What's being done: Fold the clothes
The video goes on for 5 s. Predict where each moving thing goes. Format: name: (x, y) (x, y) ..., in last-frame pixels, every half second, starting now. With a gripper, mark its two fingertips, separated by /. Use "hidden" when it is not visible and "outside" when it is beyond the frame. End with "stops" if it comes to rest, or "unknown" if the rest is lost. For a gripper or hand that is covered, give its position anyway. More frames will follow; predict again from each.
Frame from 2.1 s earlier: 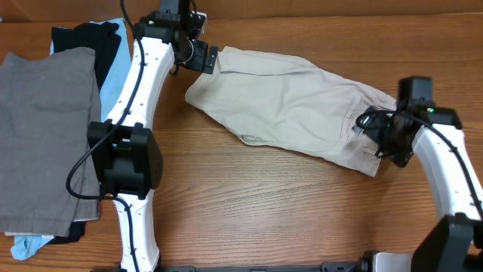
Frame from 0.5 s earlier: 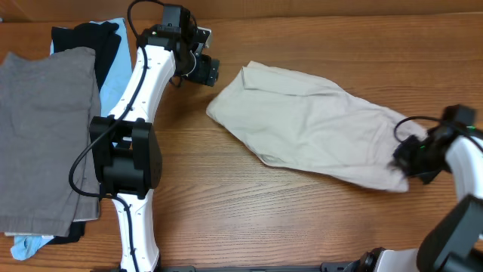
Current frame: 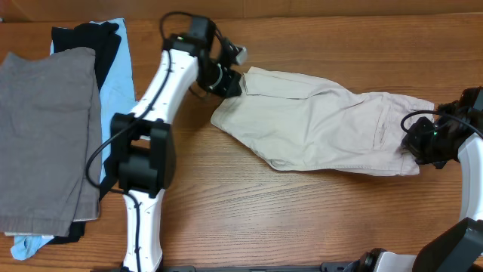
beige shorts: (319, 124) (303, 121) (288, 118) (278, 118) (277, 118) (278, 117) (300, 100) (309, 94) (311, 93) (325, 84) (366, 59)
robot's left gripper: (241, 94)/(241, 94) (243, 114)/(243, 114) (244, 112)/(244, 112) (237, 109)/(237, 109) (173, 51)/(193, 50) (170, 48)/(191, 48) (171, 48)/(191, 48) (172, 48)/(194, 47) (170, 49)/(192, 48) (169, 49)/(191, 49) (175, 47)/(197, 48)
robot's right gripper: (404, 144)/(405, 144) (394, 110)/(395, 110) (275, 101)/(276, 101) (238, 98)/(258, 105) (266, 120)/(285, 125) (287, 156)/(305, 161) (347, 109)/(364, 120) (295, 83)/(313, 90) (281, 122)/(299, 127) (325, 110)/(340, 118) (379, 68)/(397, 78)

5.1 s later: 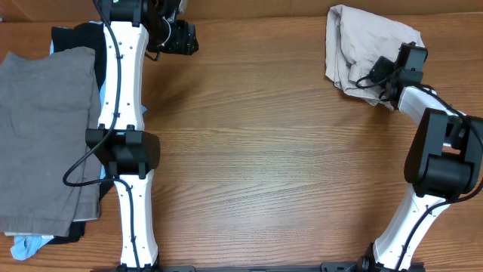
beige shorts: (371, 55) (371, 55) (371, 55) (376, 51) (379, 51) stops
robot's left gripper: (176, 46)/(198, 47) (180, 41)/(203, 43) (180, 39)/(203, 41) (178, 39)/(205, 41) stops
robot's right gripper: (376, 65)/(397, 76) (365, 45)/(392, 60) (342, 76)/(370, 89) (358, 74)/(388, 83) (369, 64)/(399, 76) (410, 10)/(454, 13) (408, 63)/(458, 70) (361, 116)/(405, 112) (342, 153)/(379, 148) (338, 157)/(375, 150) (338, 157)/(374, 150)

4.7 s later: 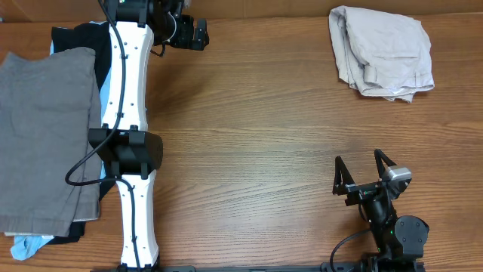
robot's left gripper: (175, 38)/(208, 40) (175, 38)/(208, 40) (174, 38)/(212, 45) (99, 83)/(150, 88) (121, 141)/(166, 145) (132, 159)/(173, 163) stops

